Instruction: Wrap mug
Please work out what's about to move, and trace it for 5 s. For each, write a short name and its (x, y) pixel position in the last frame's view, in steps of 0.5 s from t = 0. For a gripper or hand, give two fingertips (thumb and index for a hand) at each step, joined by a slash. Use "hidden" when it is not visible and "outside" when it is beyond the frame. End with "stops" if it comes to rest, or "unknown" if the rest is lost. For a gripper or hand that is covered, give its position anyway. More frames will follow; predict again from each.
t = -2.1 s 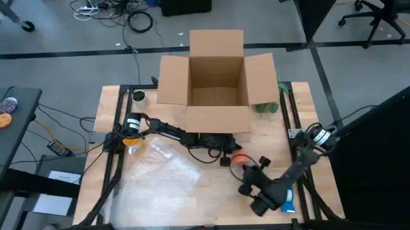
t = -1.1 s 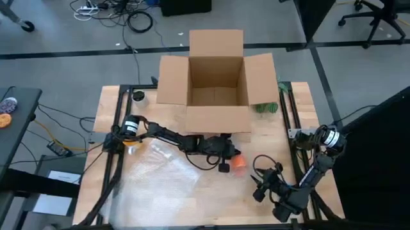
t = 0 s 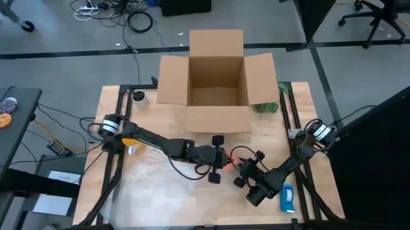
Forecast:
orange and white mug: (231, 163) (227, 162) (222, 159) (220, 152) (219, 145) (220, 142) (219, 144) (218, 147) stops
clear bubble wrap sheet: (213, 179) (210, 178) (206, 177) (205, 173) (205, 169) stops
left gripper: (232, 160)/(232, 161) (215, 171)/(214, 172) (201, 176)/(200, 177) (196, 175)/(196, 176) (197, 174)/(197, 175) (194, 180)/(193, 182) (190, 186)/(190, 187) stops
right gripper: (233, 164)/(239, 158) (231, 162)/(234, 156) (227, 157)/(229, 153) (225, 148)/(226, 145) (224, 141)/(225, 139) (225, 138)/(226, 136) (224, 140)/(226, 138) (223, 144)/(224, 142) (228, 147)/(230, 143) (238, 148)/(243, 140) (241, 149)/(248, 137)

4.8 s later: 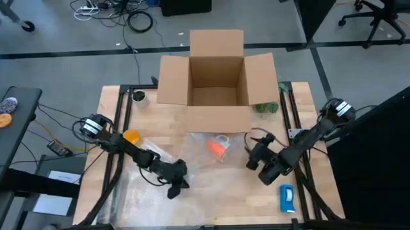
orange and white mug: (218, 148) (218, 148) (211, 149) (205, 150) (204, 151) (204, 152) (207, 155) (208, 154) stops
clear bubble wrap sheet: (205, 169) (205, 169) (200, 170) (196, 171) (195, 171) (196, 172) (198, 173) stops
left gripper: (190, 187)/(189, 188) (190, 186)/(189, 187) (191, 186)/(190, 187) (189, 187)/(188, 188) (188, 186)/(187, 187) (203, 155)/(202, 156) (205, 158)/(204, 159) (203, 163)/(202, 164) (202, 165)/(201, 166) (200, 163)/(199, 164) (198, 157)/(197, 159)
right gripper: (244, 148)/(250, 137) (236, 150)/(244, 137) (223, 152)/(230, 139) (214, 151)/(219, 142) (212, 148)/(213, 146) (209, 154)/(210, 152) (212, 160)/(214, 157) (222, 169)/(225, 159) (229, 167)/(231, 157) (230, 162)/(232, 152) (222, 160)/(223, 151)

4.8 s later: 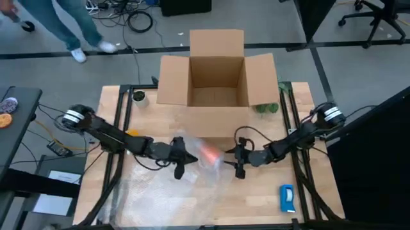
orange and white mug: (211, 155) (210, 154) (210, 153) (211, 148) (211, 150) (211, 158) (211, 160) (209, 164) (210, 163) (211, 161) (213, 160)
left gripper: (198, 159)/(197, 160) (197, 155)/(196, 156) (196, 150)/(196, 152) (196, 154)/(195, 156) (194, 164)/(193, 166) (186, 164)/(185, 165) (184, 166)/(184, 167) (183, 167)/(183, 168) (191, 161)/(190, 163) (199, 156)/(198, 157) (207, 152)/(206, 153)
right gripper: (224, 162)/(225, 152) (219, 158)/(219, 148) (215, 154)/(214, 145) (214, 143)/(214, 141) (214, 145)/(215, 144) (212, 155)/(213, 153) (211, 159)/(212, 158) (209, 169)/(210, 167) (211, 170)/(210, 163) (213, 171)/(210, 160) (215, 172)/(213, 159)
hand on the left: (17, 11)/(14, 17) (56, 24)/(53, 29) (95, 38)/(92, 41) (138, 47)/(134, 52) (177, 43)/(172, 48) (204, 31)/(199, 35) (206, 31)/(201, 35) (221, 31)/(216, 35) (227, 32)/(222, 37) (232, 33)/(228, 38) (226, 35)/(222, 40)
hand on the right: outside outside outside outside (212, 11)/(215, 15) (249, 15)/(251, 20) (228, 27)/(231, 32) (247, 31)/(252, 39) (265, 21)/(270, 27) (284, 11)/(288, 15) (287, 3)/(291, 6)

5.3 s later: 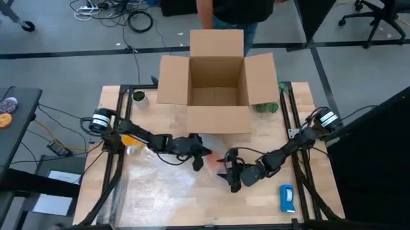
orange and white mug: (215, 160) (219, 161) (221, 166) (219, 169) (214, 169) (208, 167) (205, 164) (205, 159) (208, 152) (206, 159) (200, 160)
clear bubble wrap sheet: (209, 166) (211, 165) (213, 166) (212, 167) (210, 168) (205, 167) (201, 165) (200, 163) stops
left gripper: (212, 151)/(211, 153) (208, 151)/(207, 152) (210, 151)/(209, 153) (211, 151)/(211, 152) (213, 152)/(212, 154) (209, 156)/(208, 158) (201, 160)/(200, 161) (197, 161)/(197, 163) (196, 164)/(195, 165) (188, 161)/(188, 162) (184, 157)/(184, 158)
right gripper: (217, 174)/(217, 160) (229, 176)/(229, 162) (231, 166)/(233, 153) (228, 174)/(230, 161) (221, 180)/(222, 168) (215, 173)/(217, 163) (213, 166)/(214, 158) (211, 159)/(211, 152) (212, 150)/(213, 147) (213, 168)/(214, 166) (212, 165)/(213, 164)
hand on the left: (212, 36)/(208, 41) (211, 33)/(206, 39) (195, 38)/(192, 43) (192, 38)/(188, 43) (191, 35)/(188, 40) (199, 31)/(195, 36) (212, 29)/(208, 34) outside (207, 10)/(202, 14) (181, 34)/(177, 39) (185, 10)/(184, 19)
hand on the right: (275, 1)/(279, 3) (278, 4)/(282, 7) (277, 15)/(280, 19) (269, 27)/(272, 32) (273, 31)/(275, 37) (279, 34)/(282, 39) (266, 41)/(270, 47) (262, 24)/(268, 31) (262, 31)/(264, 37) (248, 50)/(250, 55) (201, 4)/(206, 17)

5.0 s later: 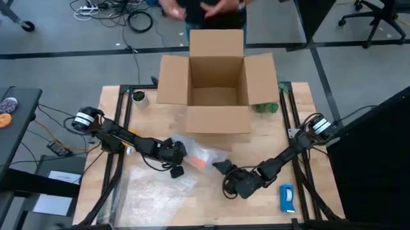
orange and white mug: (200, 160) (205, 151) (202, 150) (198, 150) (196, 150) (203, 145) (211, 141) (211, 145) (211, 154) (212, 163) (210, 165)
clear bubble wrap sheet: (199, 160) (201, 158) (197, 157) (193, 156) (190, 156) (193, 154) (199, 153) (203, 154) (208, 159) (213, 165) (212, 166)
left gripper: (184, 157)/(184, 158) (184, 158)/(184, 159) (181, 160)/(181, 161) (181, 160)/(180, 162) (178, 161)/(177, 162) (174, 163)/(173, 164) (174, 165)/(173, 166) (181, 164)/(181, 166) (196, 161)/(195, 162) (209, 157)/(208, 159) (207, 161)/(206, 163)
right gripper: (212, 165)/(213, 164) (224, 166)/(222, 155) (216, 157)/(214, 147) (206, 149)/(204, 144) (199, 146)/(198, 144) (208, 141)/(209, 139) (218, 136)/(219, 135) (216, 145)/(217, 143) (212, 159)/(213, 158) (210, 172)/(211, 171) (210, 175)/(211, 174)
hand on the left: (185, 10)/(184, 19) (192, 1)/(186, 4) (235, 9)/(226, 15) (229, 12)/(222, 19) (213, 13)/(210, 19) outside outside outside outside outside outside
hand on the right: (201, 4)/(206, 17) outside (275, 2)/(279, 8) (277, 15)/(274, 25) (278, 25)/(270, 38) outside outside outside outside outside outside

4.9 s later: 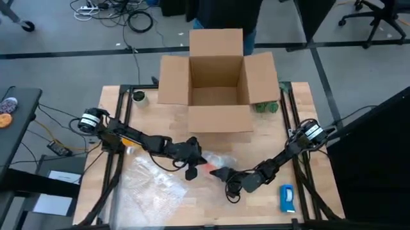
orange and white mug: (210, 165) (212, 165) (213, 166) (214, 167) (216, 168) (217, 168) (219, 167) (219, 165) (217, 163) (215, 162) (215, 158)
left gripper: (208, 161)/(207, 162) (204, 163)/(203, 165) (201, 167)/(200, 168) (202, 171)/(201, 172) (202, 173)/(201, 175) (198, 178)/(198, 180) (195, 182)/(195, 184) (194, 185)/(193, 186) (196, 184)/(195, 186) (199, 183)/(199, 184) (210, 167)/(210, 168)
right gripper: (209, 173)/(210, 172) (214, 184)/(215, 181) (218, 187)/(220, 182) (216, 174)/(220, 163) (208, 177)/(212, 166) (209, 173)/(213, 164) (211, 169)/(214, 162) (213, 167)/(216, 160) (214, 167)/(216, 161) (214, 166)/(216, 163) (214, 163)/(215, 161)
hand on the left: outside outside outside outside (176, 28)/(175, 34) (197, 26)/(195, 32) (210, 25)/(207, 30) (210, 23)/(206, 27) outside outside outside
hand on the right: outside outside outside (259, 1)/(267, 4) outside outside outside outside outside (184, 22)/(186, 29) (204, 10)/(207, 16)

